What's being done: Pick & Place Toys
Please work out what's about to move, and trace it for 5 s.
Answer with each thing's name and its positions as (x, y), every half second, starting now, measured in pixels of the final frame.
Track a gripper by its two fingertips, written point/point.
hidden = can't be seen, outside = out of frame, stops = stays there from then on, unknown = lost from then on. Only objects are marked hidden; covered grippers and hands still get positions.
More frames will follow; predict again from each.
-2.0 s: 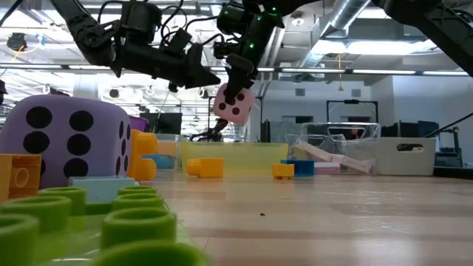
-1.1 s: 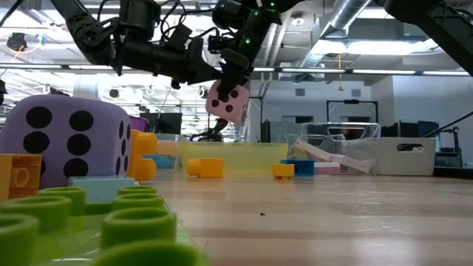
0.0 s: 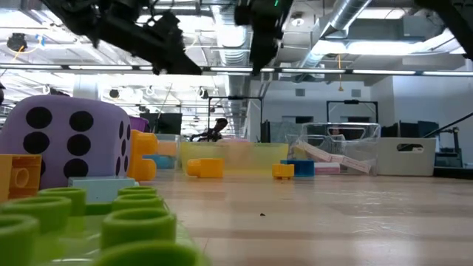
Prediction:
robot's left gripper: (202, 72)/(202, 72) (177, 52)/(177, 52) (181, 43)/(181, 43) (189, 26)/(189, 21) (208, 36)/(208, 12) (208, 37)/(209, 16) (208, 38)/(209, 16) (208, 38)/(209, 16) (208, 38)/(209, 16) (208, 40)/(209, 18) (209, 52)/(211, 32)
robot's right gripper: (252, 64)/(254, 76) (288, 24)/(284, 52) (282, 51)/(279, 79) (279, 65)/(279, 91) (281, 76)/(286, 108) (285, 94)/(295, 110) (309, 100)/(321, 115) (312, 130)/(325, 136) (301, 161)/(315, 166) (262, 179)/(279, 179) (250, 194)/(268, 189)

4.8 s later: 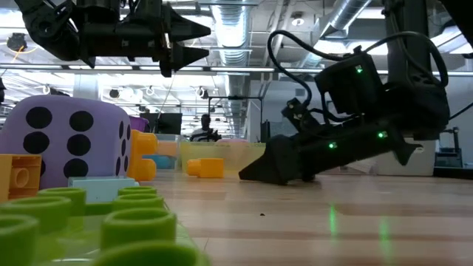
robot's left gripper: (209, 51)/(211, 31) (209, 52)/(211, 32) (209, 52)/(211, 32) (208, 54)/(211, 35) (207, 54)/(211, 36) (207, 55)/(211, 36) (207, 55)/(211, 36) (208, 55)/(211, 36) (207, 55)/(211, 36) (207, 55)/(211, 37) (208, 59)/(212, 41)
robot's right gripper: (249, 194)/(269, 188) (253, 194)/(268, 190) (259, 192)/(265, 190) (267, 165)/(273, 164) (311, 116)/(318, 116) (347, 130)/(355, 128) (367, 132)/(380, 126) (329, 131)/(341, 126) (312, 122)/(316, 119) (316, 165)/(315, 149) (288, 171)/(290, 152)

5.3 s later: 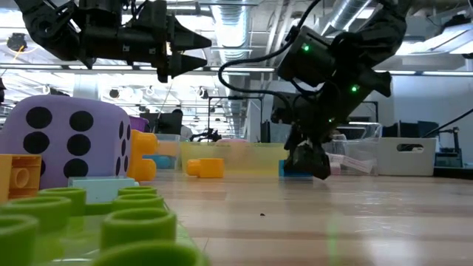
blue block: (296, 168) (296, 168) (296, 168) (292, 165) (281, 132) (270, 84) (255, 75) (236, 63) (227, 47) (224, 39) (223, 32)
robot's left gripper: (208, 61)/(212, 43) (207, 63)/(212, 45) (207, 63)/(212, 45) (208, 63)/(212, 45) (207, 63)/(212, 45) (207, 67)/(212, 50) (206, 77)/(211, 50) (207, 64)/(211, 60) (215, 42)/(218, 34) (220, 39)/(223, 30) (222, 42)/(225, 32)
robot's right gripper: (284, 168)/(285, 150) (287, 172)/(286, 154) (289, 172)/(285, 153) (287, 162)/(286, 159) (265, 133)/(265, 132) (282, 70)/(282, 70) (241, 73)/(241, 73) (232, 57)/(232, 57) (226, 47)/(226, 47) (223, 37)/(223, 37) (221, 31)/(221, 31)

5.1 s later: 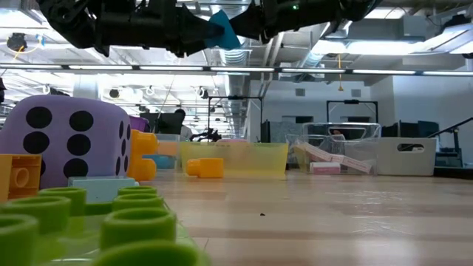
blue block: (222, 30) (223, 21) (214, 60) (195, 94) (173, 111) hidden hidden hidden (147, 157) stops
large yellow block: (136, 155) (136, 155) (136, 155) (136, 155) (136, 155) (136, 155) (136, 155) (136, 155) (127, 155) stops
robot's left gripper: (222, 39)/(225, 30) (223, 33)/(224, 29) (220, 54)/(222, 50) (188, 99)/(193, 101) (163, 107)/(171, 112) (185, 107)/(195, 106) (207, 90)/(206, 80) (193, 140)/(194, 140) (197, 156)/(202, 160) (201, 152)/(207, 155) (210, 150)/(215, 153)
robot's right gripper: (221, 30)/(221, 30) (220, 23)/(220, 23) (220, 26)/(221, 29) (231, 50)/(235, 52) (234, 58)/(239, 59) (240, 55)/(243, 56) (292, 80)/(295, 78) (293, 74)/(297, 72) (293, 75)/(297, 74) (293, 80)/(297, 79) (292, 82)/(297, 80)

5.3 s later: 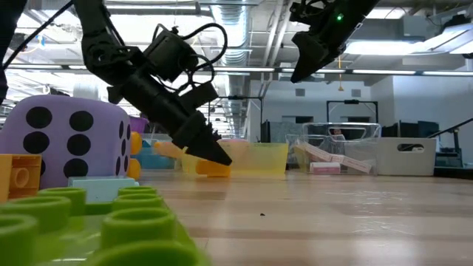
medium yellow block: (213, 167) (215, 161) (211, 162) (214, 153) (200, 133) (171, 111) (158, 124) (169, 146) stops
robot's left gripper: (223, 157)/(230, 164) (222, 160)/(228, 169) (222, 160)/(228, 168) (221, 168)/(222, 171) (210, 88)/(215, 87) (163, 95)/(170, 97) (158, 103)/(171, 107) (178, 103)/(190, 101) (223, 34)/(221, 15) (223, 7)/outside outside
robot's right gripper: (292, 81)/(296, 80) (292, 81)/(296, 79) (292, 81)/(296, 79) (292, 81)/(296, 79) (286, 75)/(291, 75) (276, 66)/(282, 66) (276, 66)/(282, 66) (273, 44)/(277, 44) (324, 61)/(327, 60) (309, 62)/(308, 68) (310, 41)/(312, 51)

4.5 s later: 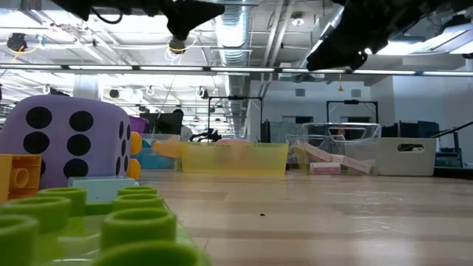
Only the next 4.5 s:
green studded block: (92, 233) (92, 233) (92, 233) (92, 233) (92, 233) (87, 233) (150, 161) (285, 4) (256, 2) (265, 1)
robot's left gripper: (223, 7)/outside outside outside (263, 173)/outside (207, 235)/outside outside (225, 206)/(133, 233) (272, 17)/(262, 8) (250, 12)/outside (261, 5)/outside
robot's right gripper: (309, 62)/(308, 68) (310, 41)/(312, 51) (310, 36)/(313, 49) (307, 26)/(310, 40) (313, 20)/(315, 35) (314, 19)/(315, 34) (313, 18)/(315, 33) (310, 17)/(312, 31) outside/(309, 1) (292, 4)/(292, 4)

